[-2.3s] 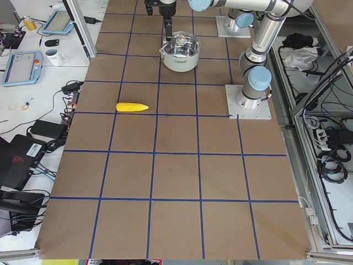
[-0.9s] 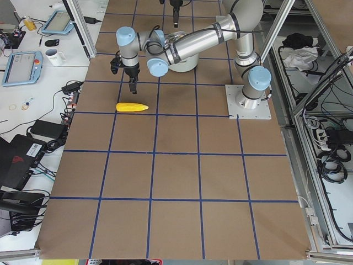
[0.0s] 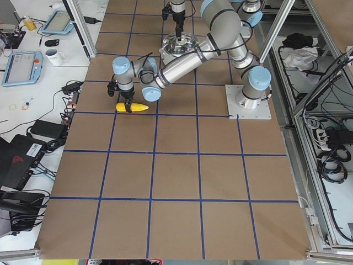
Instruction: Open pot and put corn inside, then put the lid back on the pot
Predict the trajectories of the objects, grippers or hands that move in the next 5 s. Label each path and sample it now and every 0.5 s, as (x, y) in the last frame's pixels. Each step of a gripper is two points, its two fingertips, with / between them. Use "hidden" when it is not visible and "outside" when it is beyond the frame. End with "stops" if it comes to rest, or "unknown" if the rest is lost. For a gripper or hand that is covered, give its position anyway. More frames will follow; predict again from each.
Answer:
yellow corn cob: (132, 107) (134, 104) (136, 101) (138, 92) (148, 67) (160, 41) (172, 37) (180, 38) (183, 39) (185, 43) (182, 48)
glass pot lid with metal knob: (181, 44) (181, 41) (181, 39) (181, 33) hidden hidden hidden hidden hidden hidden hidden
robot's left gripper: (130, 112)/(131, 101) (131, 113)/(132, 105) (131, 110)/(132, 105) (138, 95)/(138, 91) (145, 68)/(145, 64) (159, 43)/(159, 39) (175, 39)/(175, 35) (179, 41)/(178, 38) (183, 42)/(182, 39) (186, 45)/(185, 42) (185, 48)/(184, 41)
robot's right gripper: (179, 40)/(181, 31) (180, 41)/(181, 36) (180, 40)/(181, 36) (180, 28)/(182, 24) (174, 7)/(174, 3) outside stops

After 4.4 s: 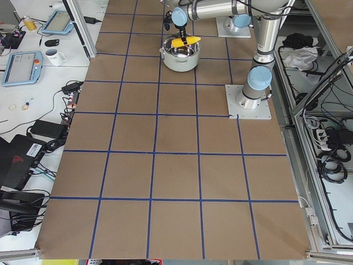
yellow corn cob: (185, 41) (182, 47) (180, 51) stops
robot's left gripper: (186, 44)/(185, 41) (186, 47)/(185, 42) (184, 47)/(183, 40) (181, 42)/(179, 32) (168, 34)/(167, 23) (158, 41)/(157, 29) (157, 44)/(155, 32) stops
robot's right gripper: outside outside outside outside (178, 4)/outside (179, 31)/(180, 26) (181, 40)/(182, 35) stops

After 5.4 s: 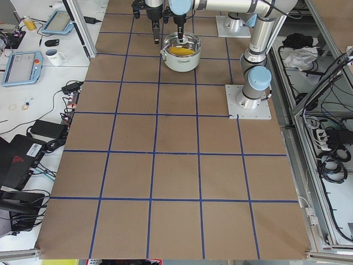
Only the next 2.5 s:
robot's right gripper: (181, 42)/(181, 36) (181, 41)/(181, 36) (181, 42)/(181, 37) (181, 42)/(182, 33) (177, 24)/(179, 14) outside

